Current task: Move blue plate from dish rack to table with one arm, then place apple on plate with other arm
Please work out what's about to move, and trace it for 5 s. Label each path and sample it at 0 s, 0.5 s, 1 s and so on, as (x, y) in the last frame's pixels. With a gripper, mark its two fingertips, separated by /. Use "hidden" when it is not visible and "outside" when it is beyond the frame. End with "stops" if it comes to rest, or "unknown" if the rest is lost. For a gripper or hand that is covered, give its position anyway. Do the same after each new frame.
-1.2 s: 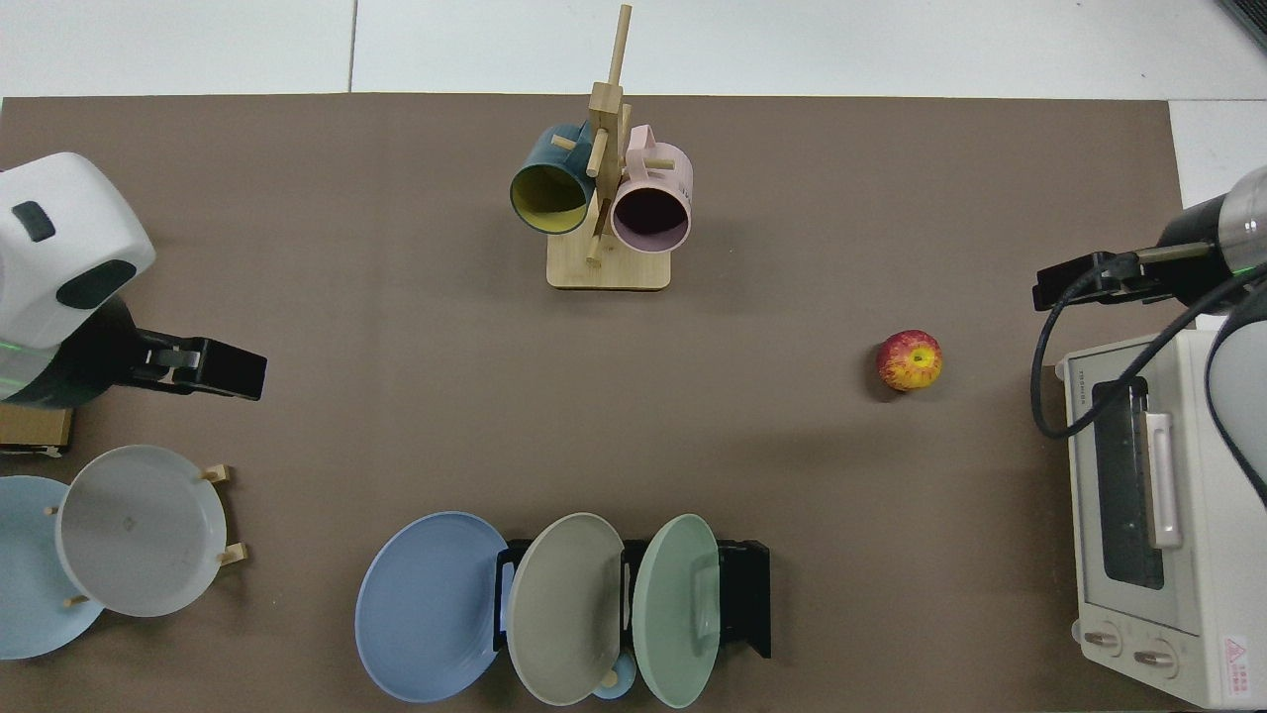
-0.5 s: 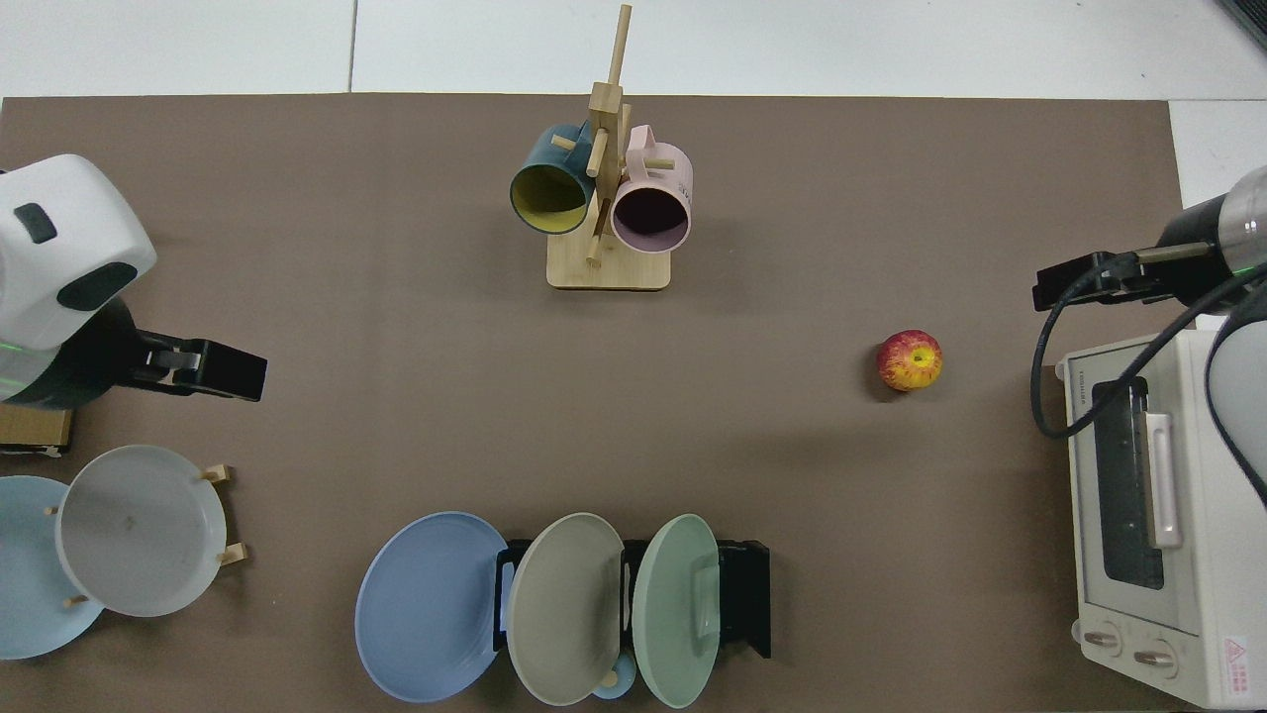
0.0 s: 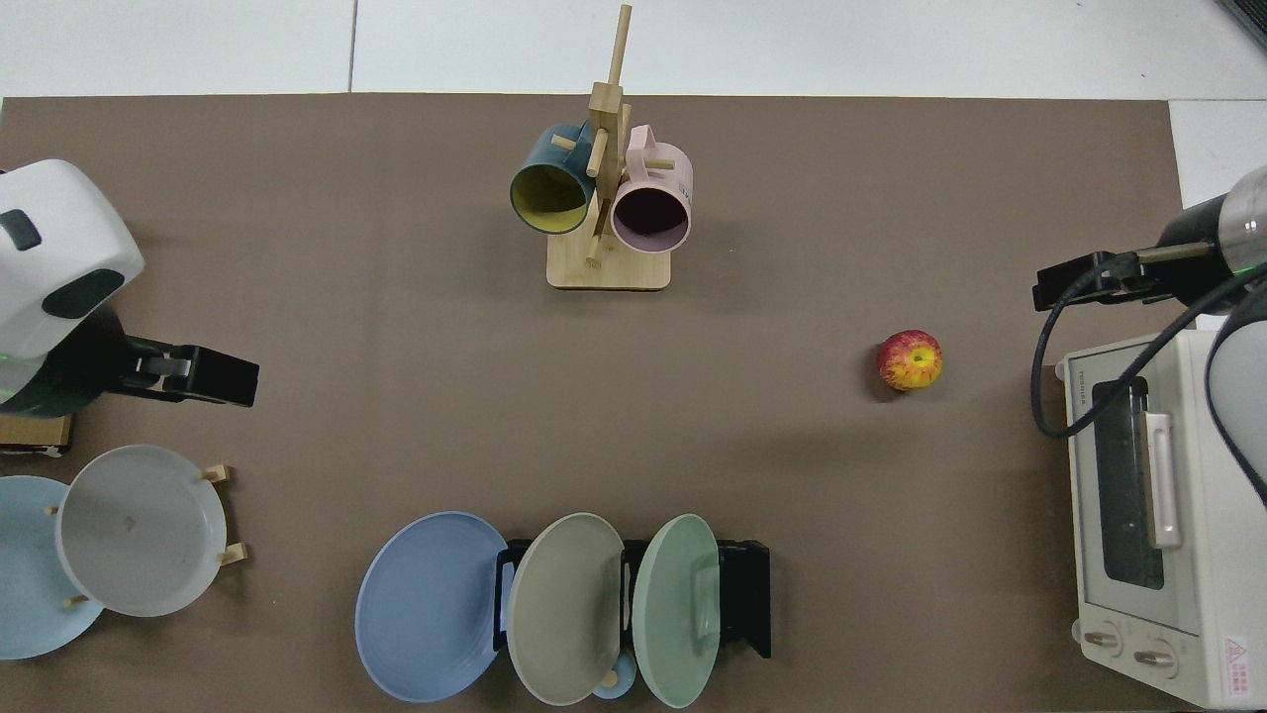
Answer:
blue plate: (434, 606) (434, 606) (434, 606) (434, 606) (434, 606) (440, 609) (446, 615) (443, 573) (469, 426) (537, 375) (587, 380)
red-yellow apple: (911, 360) (911, 360) (911, 360) (911, 360) (911, 360) (911, 360) (911, 360) (912, 359) (922, 347) (952, 316) (972, 317)
robot's left gripper: (244, 392)/(124, 381) (272, 464)/(159, 453) (363, 541)/(271, 530) (396, 564)/(312, 549) (420, 584)/(347, 566) (422, 596)/(386, 586) (410, 597)/(398, 593) (366, 513)/(352, 510) (429, 411)/(417, 412) (491, 372)/(483, 375) (551, 383)/(542, 385)
robot's right gripper: (1141, 293)/(1041, 300) (1141, 293)/(1041, 300) (1141, 293)/(1041, 300) (1140, 293)/(1040, 300) (1054, 307)/(962, 315) (975, 335)/(897, 339) (954, 347)/(882, 349) (934, 359)/(873, 360) (941, 342)/(887, 343) (975, 306)/(914, 309) (1011, 314)/(944, 318)

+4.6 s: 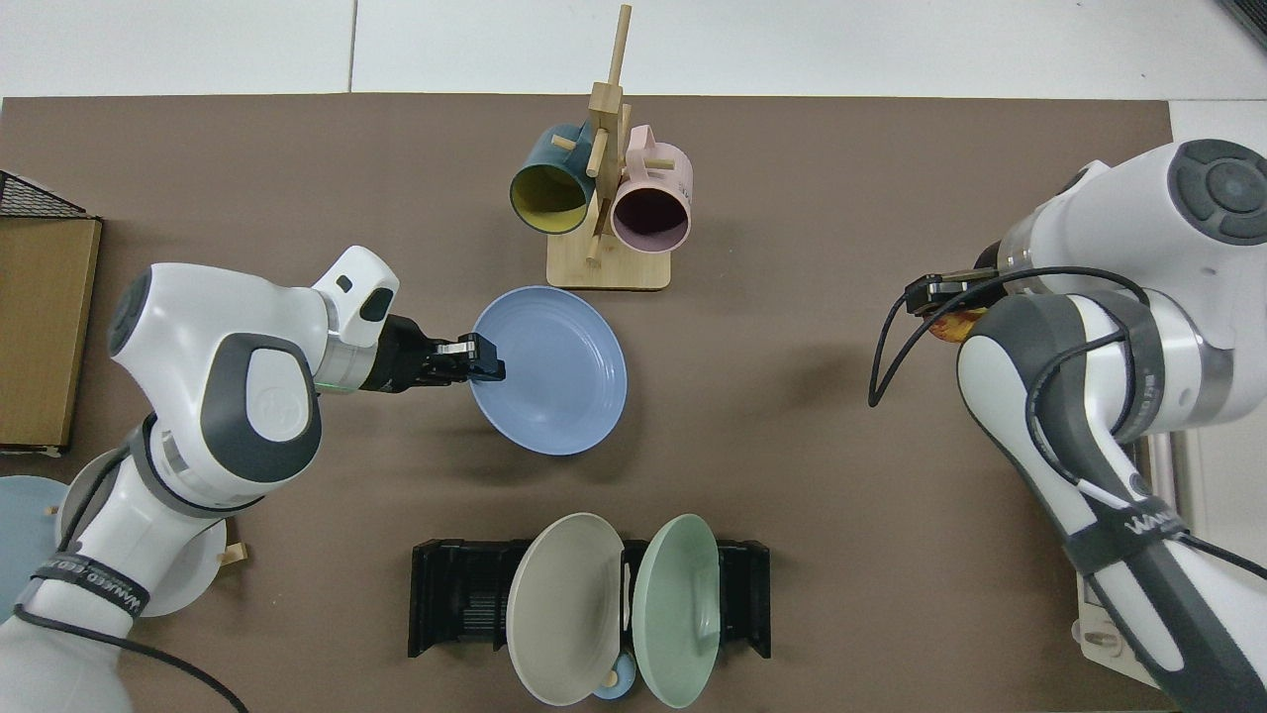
blue plate: (548, 370) (603, 384) (628, 396) stops
red-yellow apple: (960, 313) (977, 319) (966, 328) (847, 353) (725, 374) hidden hidden (624, 420) stops
robot's left gripper: (510, 369)/(502, 372) (563, 382)/(550, 385) (566, 388)/(535, 391) (433, 378)/(369, 366) (316, 381)/(212, 361) (299, 398)/(190, 378) (287, 395)/(178, 376) (236, 386)/(125, 376) (217, 384)/(106, 376) stops
robot's right gripper: (983, 306)/(921, 309) (1014, 314)/(947, 318) (984, 324)/(918, 330) (884, 341)/(820, 350) (752, 368)/(690, 368) (657, 390)/(600, 384) (658, 400)/(604, 394) (654, 418)/(595, 408) (670, 386)/(596, 376) (854, 267)/(774, 273) (1033, 247)/(952, 268)

